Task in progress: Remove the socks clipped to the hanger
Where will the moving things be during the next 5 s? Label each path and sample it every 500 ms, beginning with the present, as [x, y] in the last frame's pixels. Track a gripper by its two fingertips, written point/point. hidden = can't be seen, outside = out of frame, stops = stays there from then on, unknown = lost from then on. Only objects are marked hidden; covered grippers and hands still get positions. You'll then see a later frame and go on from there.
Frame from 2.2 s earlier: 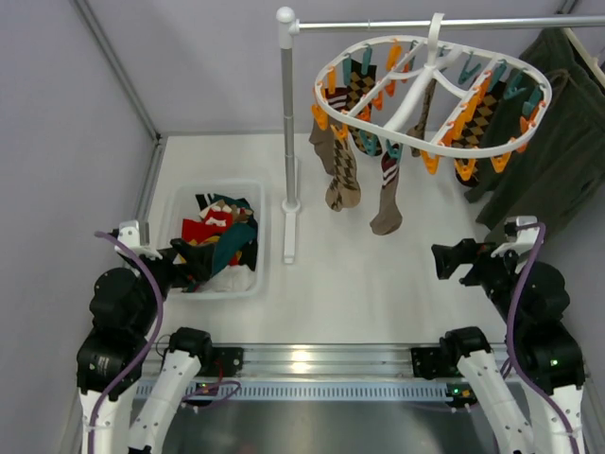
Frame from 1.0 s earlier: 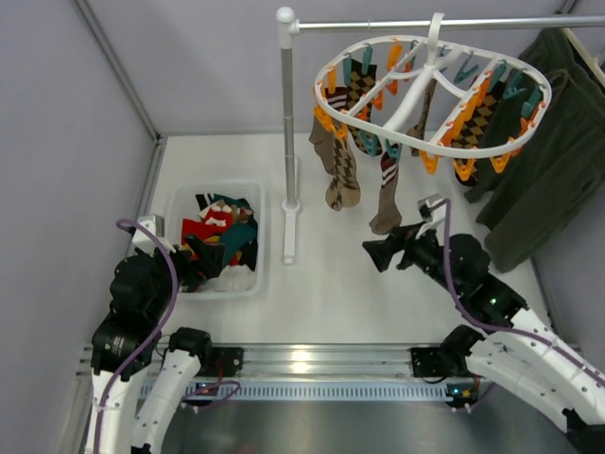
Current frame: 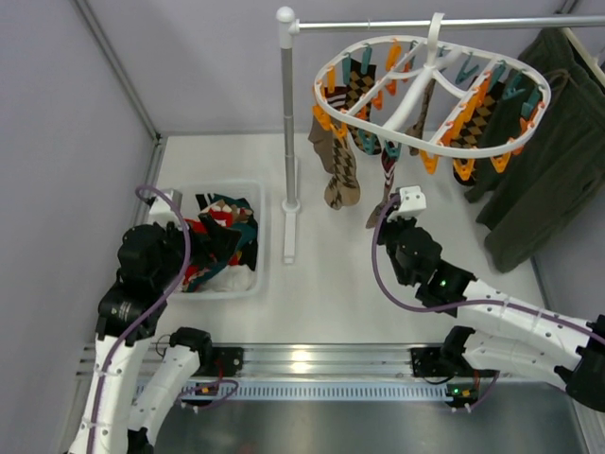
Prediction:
brown sock with striped cuff: [384, 195] [379, 199] [372, 201] hidden [367, 213] [367, 211] hidden [364, 216] [365, 237] [356, 263] [292, 255]
tan argyle sock: [343, 173] [342, 173] [343, 170] hidden [344, 170] hidden [341, 169] [340, 167] hidden [331, 170] [353, 172]
dark brown argyle sock: [362, 107] [362, 108] [361, 98] [362, 100] [361, 101] [360, 99] [362, 101] [364, 96] [359, 104] [352, 120] [356, 113]
tan argyle sock: [422, 114] [422, 116] [422, 111] [423, 112] [422, 112] [421, 110] [427, 110] [427, 107] [423, 113] [410, 127] [424, 115]
robot's left gripper: [211, 235]/[240, 231] [257, 186]/[288, 190] [342, 173]/[388, 189] [349, 157]/[392, 174] [342, 160]/[386, 179] [374, 147]/[416, 163] [368, 141]/[401, 152] [380, 137]/[389, 140] [374, 148]/[391, 154] [304, 166]/[348, 176] [166, 211]/[208, 201]
robot's right gripper: [377, 206]/[378, 206] [370, 214]/[371, 214] [353, 227]/[354, 227] [356, 224]/[357, 224] [356, 226]/[357, 226] [355, 223]/[356, 223] [352, 225]/[353, 225] [349, 227]/[350, 226] [359, 251]/[359, 250] [350, 256]/[351, 256] [288, 247]/[288, 246]

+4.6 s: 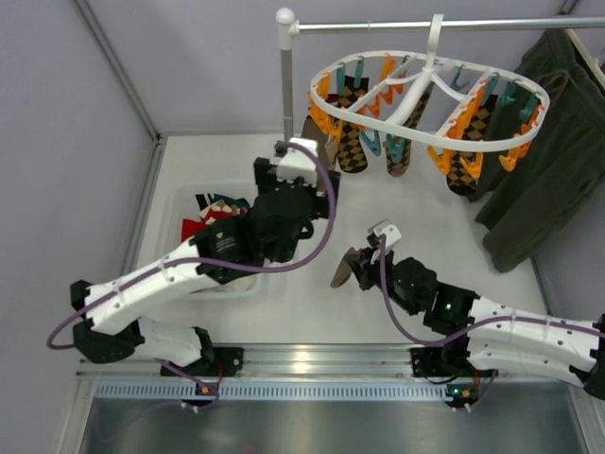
brown sock with striped cuff: [349, 266] [278, 252] [211, 229] [201, 231] [197, 232] [197, 232] hidden hidden hidden [199, 230] [199, 230]
tan argyle sock: [331, 170] [356, 173] [341, 181] [356, 178] [352, 183] [362, 188] [354, 183] [340, 189] [332, 198] [328, 200] [325, 200]
brown sock with striped cuff: [318, 138] [330, 133] [317, 146] [324, 148] [321, 148] [328, 156] [322, 157] [322, 155] hidden hidden hidden
dark brown argyle sock: [352, 124] [357, 111] [350, 119] [351, 121] [348, 121] [347, 125] [342, 127] [344, 128] [353, 120] [357, 116] [350, 115]
tan argyle sock: [406, 131] [426, 113] [402, 123] [408, 113] [400, 114] [406, 113] [398, 116] [398, 115] [412, 111] [419, 118] [410, 108]
dark brown argyle sock: [470, 142] [468, 123] [466, 132] [460, 119] [459, 116] [456, 119] [449, 122] [450, 122] [466, 118] [474, 124] [467, 112]
robot's left gripper: [285, 173]/[329, 181] [160, 214]/[202, 203] [152, 231]/[192, 216] [179, 229]/[219, 220] [239, 228]/[275, 229] [240, 232]/[276, 235] [243, 233]/[278, 236] [256, 173]/[296, 175] [313, 144]/[358, 160] [318, 138]/[354, 149] [327, 138]/[355, 148]
robot's right gripper: [346, 256]/[346, 255] [274, 246]/[274, 245] [195, 226]/[208, 211] [253, 243]/[274, 218] [344, 249]/[374, 228] [356, 235]/[387, 219] [351, 201]/[353, 200] [328, 216]/[329, 215] [315, 223]/[316, 223] [308, 224]/[309, 224] [303, 224]/[304, 224]

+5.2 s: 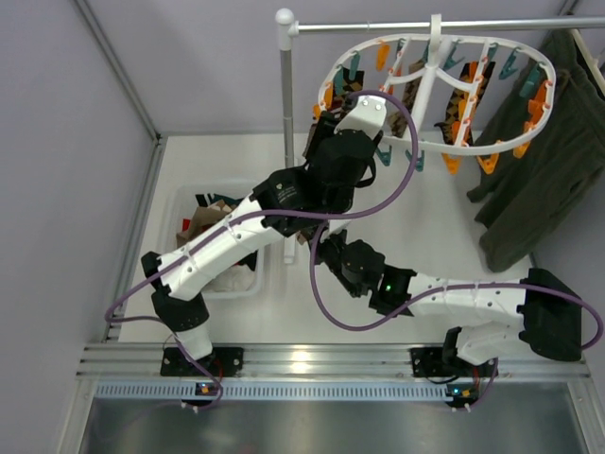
white oval clip hanger: [436, 95] [430, 96] [433, 93] [424, 95] [422, 97] [417, 95] [419, 93] [425, 92] [420, 97] [423, 99] [425, 97]
tan argyle sock: [324, 200] [323, 201] [327, 204] hidden hidden [307, 201] [306, 204] [308, 242] [313, 264] [284, 241] [214, 225]
brown sock with striped cuff: hidden [317, 143] [319, 138] [316, 137] [319, 136] [319, 131] [320, 128] [318, 129] [320, 137] [312, 161] [318, 155]
dark brown argyle sock: [348, 114] [350, 115] [350, 113] [341, 113] [347, 112] [344, 107] [349, 104] [350, 105] [344, 112] [332, 133] [338, 119]
tan argyle sock: [407, 104] [414, 115] [407, 102] [404, 109] [411, 112] [405, 108] [412, 103] [413, 105] [406, 116] [386, 132] [398, 112]
dark brown argyle sock: [465, 108] [466, 126] [463, 108] [457, 118] [465, 127] [460, 119] [465, 121] [465, 115] [460, 126] [440, 136] [446, 115]
robot's left gripper: [326, 135]/[352, 143] [337, 137]/[343, 139] [336, 136]/[352, 141] [320, 131]/[356, 143] [311, 129]/[332, 135] [306, 127]/[328, 132] [312, 127]/[324, 131] [316, 127]/[327, 130] [298, 134]/[338, 144] [185, 186]/[230, 180] [145, 214]/[189, 202]
robot's right gripper: [303, 226]/[303, 225] [301, 228]/[302, 227] [313, 234]/[314, 234] [290, 224]/[291, 224] [284, 226]/[285, 225] [286, 226]/[287, 225] [286, 231]/[287, 230] [301, 251]/[302, 251] [318, 260]/[319, 259] [284, 240]/[284, 239] [209, 229]/[217, 219]

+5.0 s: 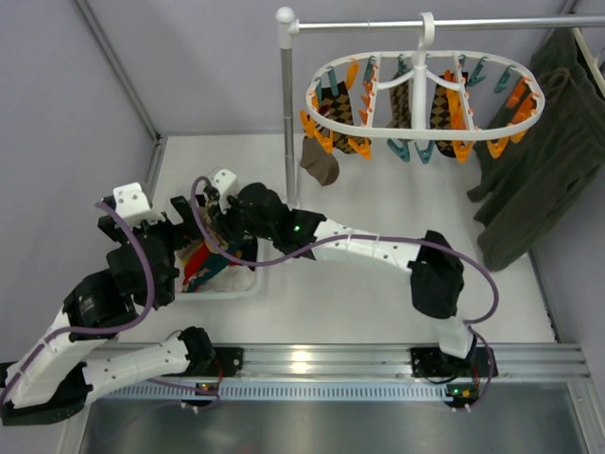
white oval clip hanger: [424, 97] [427, 97] [429, 95] [431, 95] [431, 95] [430, 95] [434, 94] [439, 92] [439, 91] [433, 90] [441, 88]
brown sock with striped cuff: [319, 154] [314, 168] [317, 174] [320, 177] [326, 174] [340, 185] [364, 201] [392, 211] [411, 218] [413, 218] hidden
dark brown argyle sock: [339, 118] [323, 135] [323, 135] [318, 139] [319, 141] [315, 146] [317, 160] [327, 175] [333, 185] [328, 185] [331, 178]
tan argyle sock: [400, 111] [375, 129] [372, 129] [367, 130] [367, 126] [363, 130] [360, 136] [361, 137] [358, 135] [346, 135] [352, 127]
dark brown argyle sock: [447, 114] [429, 129] [425, 117] [420, 117] [418, 114] [414, 118] [407, 124] [401, 120] [391, 115] [371, 105] [380, 98]
robot's left gripper: [147, 212]/[190, 200] [158, 216]/[201, 206] [271, 215]/[307, 225] [304, 201]/[333, 213] [321, 191]/[329, 195] [339, 194]/[339, 194] [369, 235]/[369, 235] [415, 245]/[415, 245] [427, 243]/[427, 243] stops
robot's right gripper: [211, 227]/[217, 220] [248, 250]/[273, 225] [327, 249]/[356, 226] [373, 262]/[398, 235] [368, 274]/[389, 242] [372, 261]/[397, 234] [399, 216]/[429, 197] [386, 196]/[420, 181] [367, 207]/[393, 190] [371, 187]/[398, 176] [369, 179]/[398, 167]

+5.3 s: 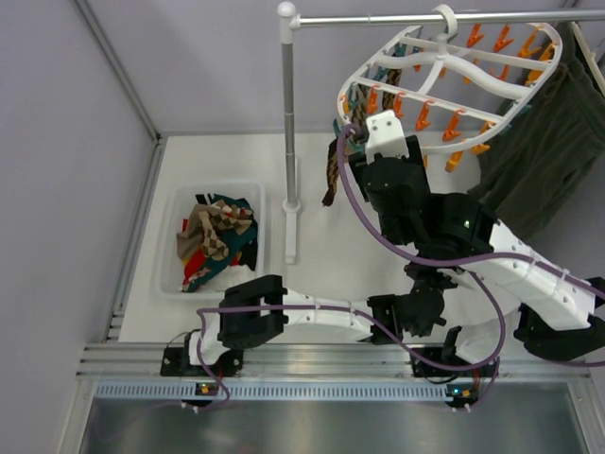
white oval clip hanger: [448, 87] [458, 92] [458, 92] [464, 90] stops
brown sock with striped cuff: hidden hidden hidden [402, 270] hidden hidden [220, 229] stops
dark brown argyle sock: [334, 172] [344, 177] [345, 175] [351, 173] [352, 174] [351, 176] [353, 178] [349, 176] [350, 174] [348, 171] [346, 168]
tan argyle sock: [357, 120] [369, 125] [369, 123] [376, 120] [375, 125] [371, 131] [374, 133] [372, 131] [377, 130] stops
dark brown argyle sock: [389, 93] [403, 105] [401, 104] [411, 105] [408, 110] [402, 112] [408, 114] [408, 113] [412, 113] stops
robot's left gripper: [430, 242]/[430, 242] [431, 242]/[431, 242] [432, 242]/[432, 242] [431, 243]/[431, 243] [352, 239]/[352, 239] [249, 201]/[249, 201] [228, 214]/[228, 214] [224, 228]/[238, 220] [213, 193]/[240, 179] [319, 188]/[347, 203] [326, 172]/[352, 183]
robot's right gripper: [374, 166]/[404, 156] [383, 168]/[407, 162] [389, 161]/[411, 156] [398, 150]/[406, 149] [359, 172]/[406, 158] [346, 220]/[379, 191] [347, 245]/[371, 211] [368, 259]/[388, 221] [394, 255]/[415, 219] [403, 257]/[422, 221] [405, 262]/[423, 224]

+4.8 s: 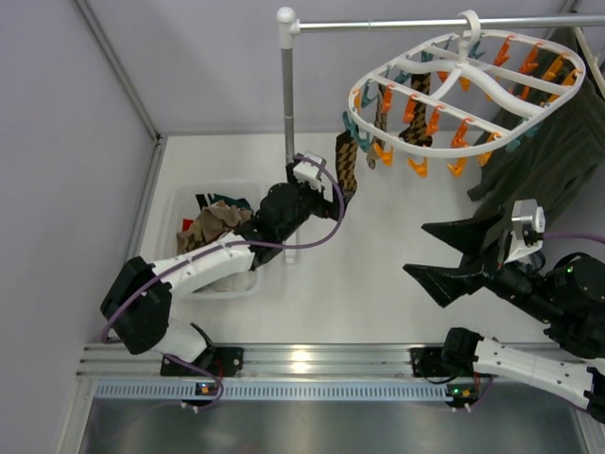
white oval clip hanger: [466, 94] [466, 94] [456, 97] [440, 98] [453, 94] [460, 88] [456, 85] [457, 86] [455, 82] [458, 85] [457, 92]
dark brown argyle sock: [346, 168] [347, 168] [299, 157] [328, 185] [391, 210] [414, 218] [415, 219] [413, 222] [400, 230] [322, 226] [255, 208]
tan argyle sock: [377, 127] [376, 130] [371, 129] [352, 140] [360, 146] [358, 171] [360, 163] [354, 174] [359, 160] [355, 167] [354, 171]
dark brown argyle sock: [418, 112] [414, 113] [407, 116] [377, 119] [382, 110] [365, 109] [357, 113] [353, 129] [358, 112] [358, 115] [356, 118]
robot's left gripper: [321, 180]/[350, 193] [340, 170]/[340, 170] [292, 166]/[292, 166] [329, 199]/[329, 199] [404, 226]/[404, 226] [419, 231]/[419, 231] [420, 232]/[420, 232] [420, 233]/[420, 233] [412, 240]/[412, 240] [325, 225]/[325, 225] [227, 187]/[227, 187]
robot's right gripper: [405, 262]/[423, 224] [406, 263]/[423, 224] [435, 236]/[458, 206] [430, 203]/[465, 182] [405, 194]/[444, 174] [384, 182]/[417, 168] [393, 183]/[423, 171] [394, 181]/[421, 172] [403, 169]/[412, 167] [375, 181]/[415, 169] [368, 193]/[411, 177]

